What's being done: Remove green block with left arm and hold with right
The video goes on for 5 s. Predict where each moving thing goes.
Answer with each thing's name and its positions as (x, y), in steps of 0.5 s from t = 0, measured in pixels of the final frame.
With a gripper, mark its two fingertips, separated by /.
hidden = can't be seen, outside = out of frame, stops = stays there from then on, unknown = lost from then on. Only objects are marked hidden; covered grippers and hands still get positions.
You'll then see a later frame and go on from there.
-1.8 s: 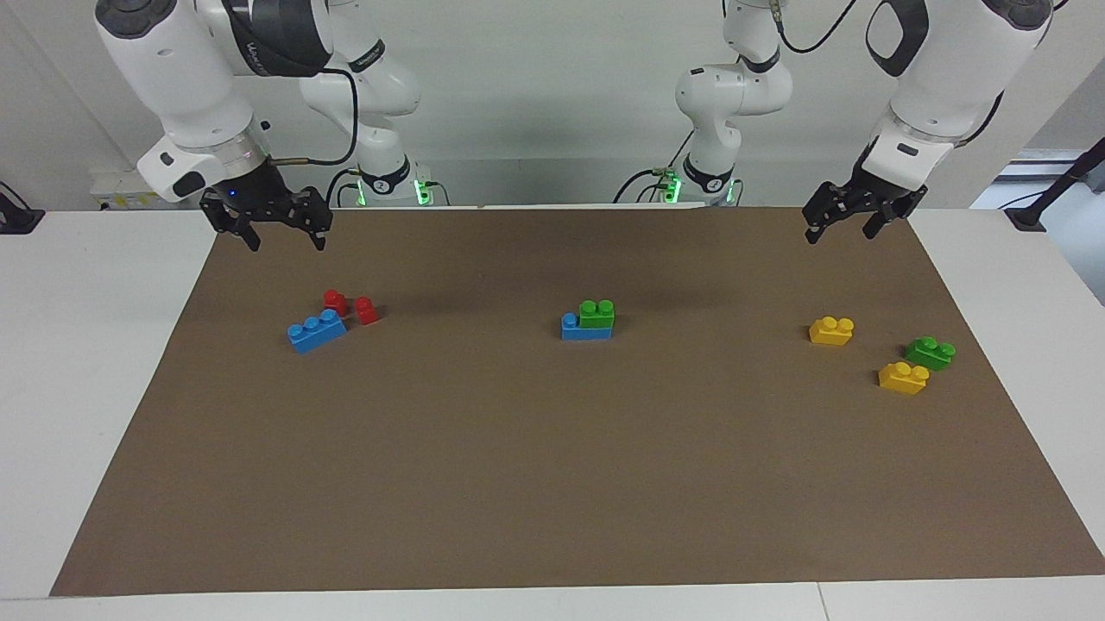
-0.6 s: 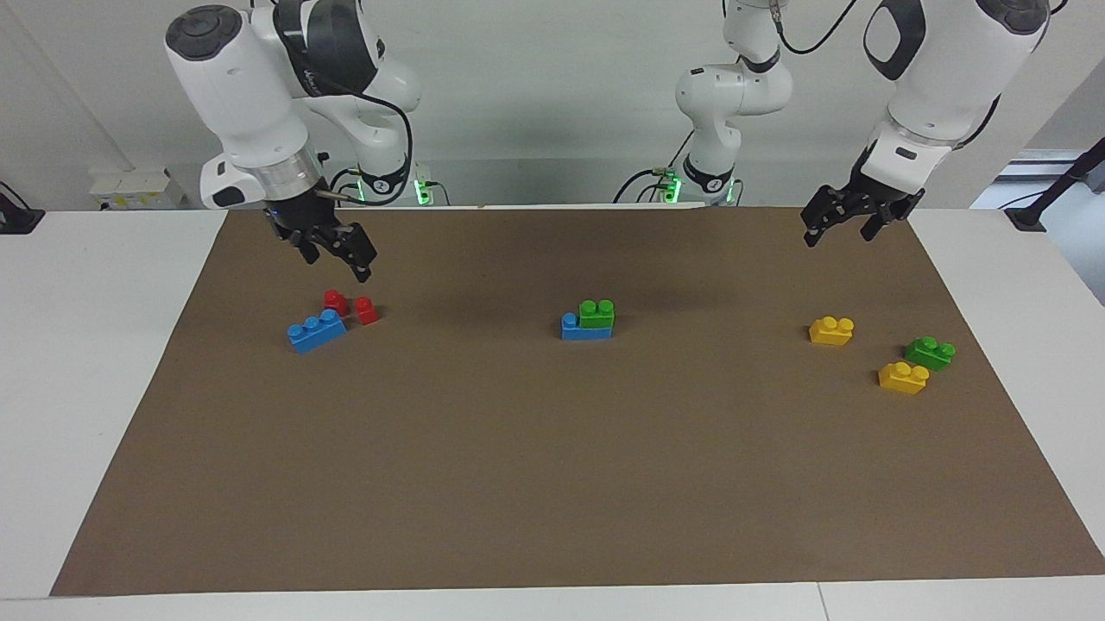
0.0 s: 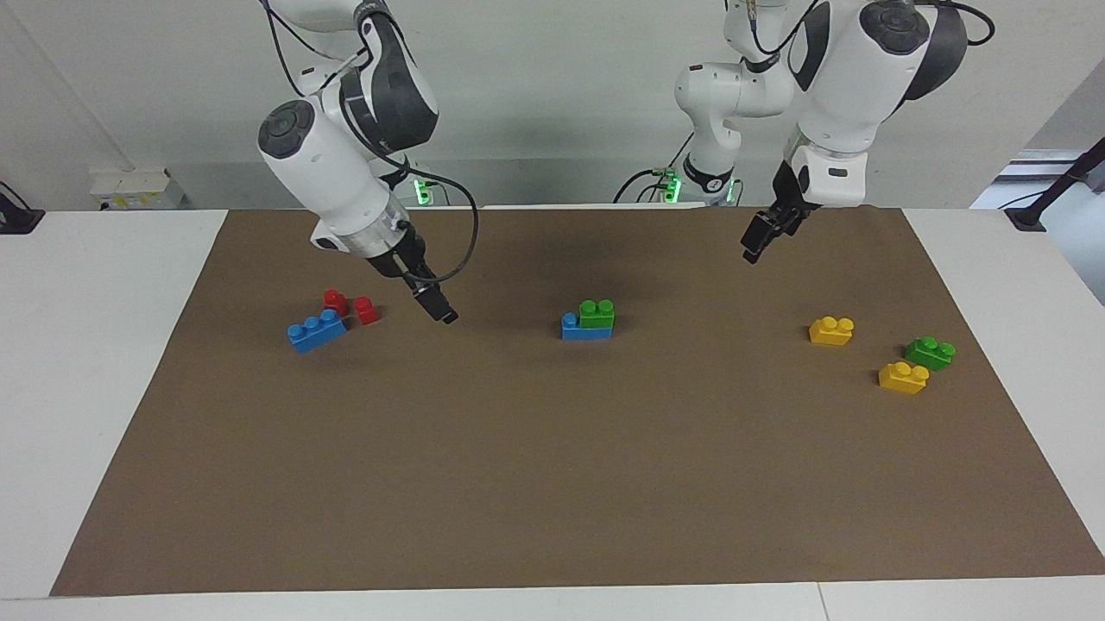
robot's left gripper: (754, 259)/(789, 234) (696, 270)/(706, 234) (641, 288)/(638, 251) (613, 308)/(605, 270) (611, 319)/(600, 282) (614, 324)/(601, 288) (614, 326)/(602, 290) (612, 327)/(600, 292) (611, 328)/(602, 303) (606, 324)/(602, 311) (614, 314)/(610, 302)
robot's right gripper: (432, 283)/(452, 318) (495, 291)/(509, 328) (528, 295)/(534, 331) (550, 302)/(551, 339) (563, 304)/(566, 340) (569, 314)/(570, 344) (573, 324)/(573, 337) stops

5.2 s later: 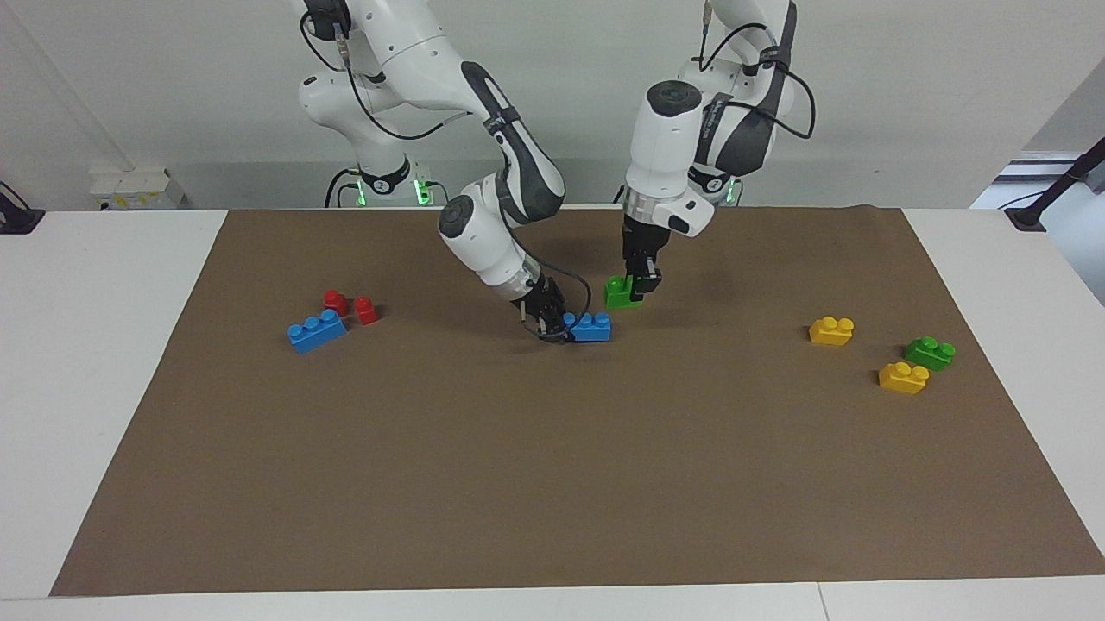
green block: (623, 291) (705, 276) (782, 282) (814, 320) (825, 367) (825, 390) stops
long blue block: (585, 328) (493, 336) (397, 343) (374, 360) (375, 367) stops
robot's left gripper: (639, 301)/(633, 288) (724, 287)/(719, 273) (804, 289)/(801, 275) (831, 334)/(831, 320) (840, 376)/(841, 363) (840, 404)/(841, 390) (841, 413)/(846, 385) (852, 410)/(870, 377) (843, 360)/(877, 334) (841, 286)/(893, 275) (828, 248)/(884, 242)
robot's right gripper: (570, 327)/(571, 340) (470, 339)/(470, 354) (383, 347)/(383, 362) (362, 366)/(362, 380) (366, 371)/(366, 386) (369, 375)/(368, 389) (369, 370)/(370, 394) (357, 352)/(362, 389) (332, 295)/(359, 323) (292, 241)/(342, 252) (278, 237)/(338, 233)

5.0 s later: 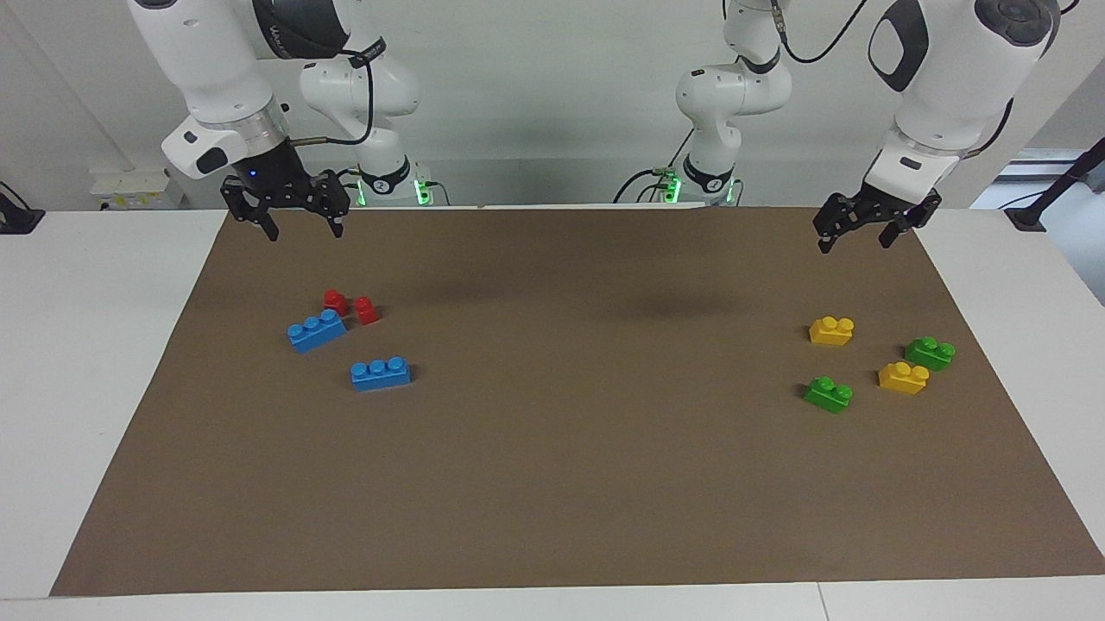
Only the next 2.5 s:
robot's right gripper: (278, 236)/(337, 233) (276, 238)/(336, 235) (264, 243)/(325, 240) (262, 245)/(323, 243) stops

